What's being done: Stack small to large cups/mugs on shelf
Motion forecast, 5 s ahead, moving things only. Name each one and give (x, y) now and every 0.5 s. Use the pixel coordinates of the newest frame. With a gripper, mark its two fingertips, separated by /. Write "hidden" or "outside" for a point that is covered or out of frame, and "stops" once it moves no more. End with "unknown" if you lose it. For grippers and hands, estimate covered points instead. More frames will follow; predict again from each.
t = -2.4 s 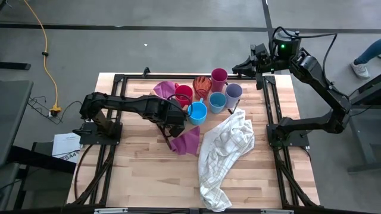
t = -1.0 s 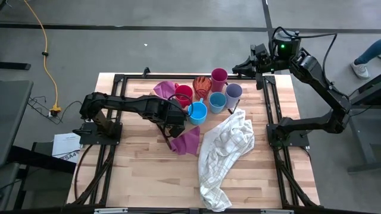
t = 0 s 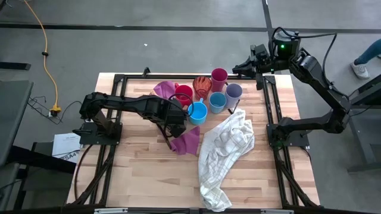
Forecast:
robot's left gripper: (170, 116)/(173, 119) (171, 113)/(174, 117) (173, 97)/(176, 101) (159, 78)/(161, 84) (118, 62)/(120, 68) (104, 74)/(104, 81) (103, 93)/(101, 100) (113, 103)/(112, 109) (127, 110)/(127, 116) (138, 117)/(138, 122) (146, 121)/(145, 126)
robot's right gripper: (232, 70)/(232, 70) (232, 70)/(232, 70) (232, 68)/(232, 68) (238, 51)/(238, 51) (266, 51)/(266, 51) (279, 49)/(279, 49) (281, 51)/(281, 51) (282, 48)/(282, 48) (282, 51)/(282, 51) (280, 53)/(280, 53) (278, 53)/(278, 53)

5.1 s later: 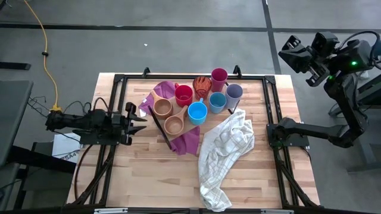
robot's left gripper: (147, 122)/(146, 127) (150, 128)/(149, 132) stops
robot's right gripper: (278, 53)/(278, 53) (278, 52)/(278, 52) (278, 52)/(278, 52) (278, 52)/(278, 52) (278, 52)/(278, 52) (279, 64)/(279, 64) (329, 98)/(329, 98) (357, 102)/(357, 102) (346, 89)/(346, 89) (345, 90)/(345, 90) (300, 98)/(300, 98)

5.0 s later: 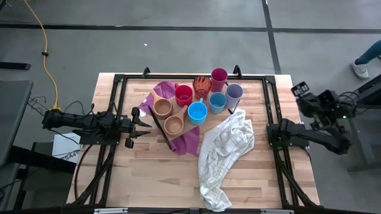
robot's right gripper: (300, 98)/(300, 98) (283, 96)/(283, 96) (267, 92)/(267, 92) (265, 94)/(265, 94) (262, 95)/(262, 95) (250, 96)/(250, 96) (246, 97)/(246, 97) (241, 104)/(241, 104) (240, 108)/(240, 108) (235, 116)/(235, 116) (236, 115)/(236, 115)

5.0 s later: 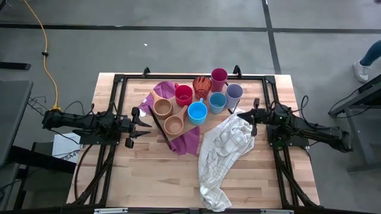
robot's right gripper: (236, 115)/(236, 115) (240, 107)/(240, 107) stops

